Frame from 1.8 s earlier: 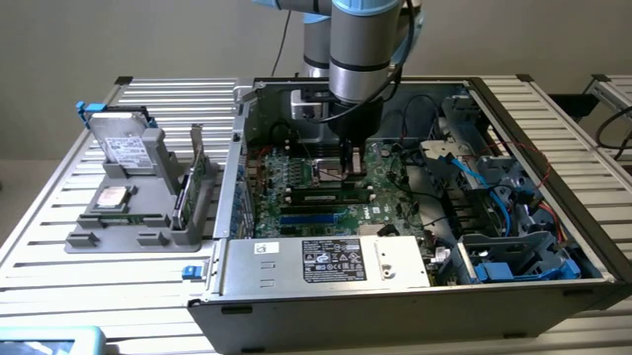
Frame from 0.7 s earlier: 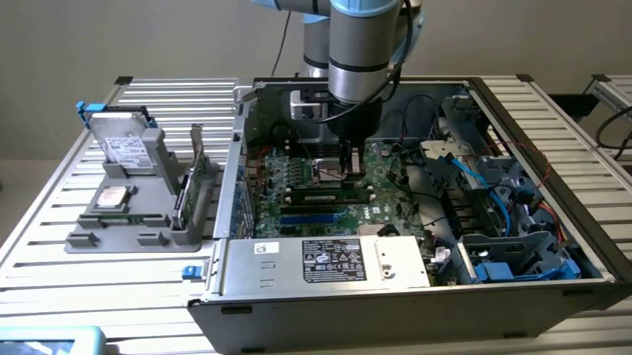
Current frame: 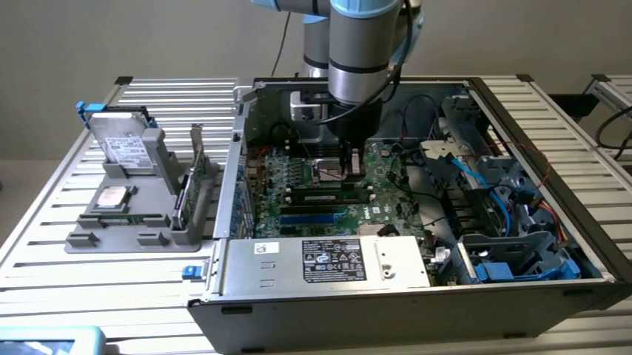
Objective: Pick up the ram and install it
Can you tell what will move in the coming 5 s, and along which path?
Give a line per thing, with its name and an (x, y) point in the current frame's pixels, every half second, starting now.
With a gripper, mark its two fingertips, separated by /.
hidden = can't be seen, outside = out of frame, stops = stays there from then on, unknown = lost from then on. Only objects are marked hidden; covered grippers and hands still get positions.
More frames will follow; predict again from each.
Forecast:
gripper: (347, 189)/(347, 189) (347, 190)/(347, 190) (347, 190)/(347, 190) (347, 191)/(347, 191) (346, 191)/(347, 191) (346, 185)/(346, 186) (338, 185)/(339, 185) (331, 185)/(331, 185) (328, 186)/(328, 187) stops

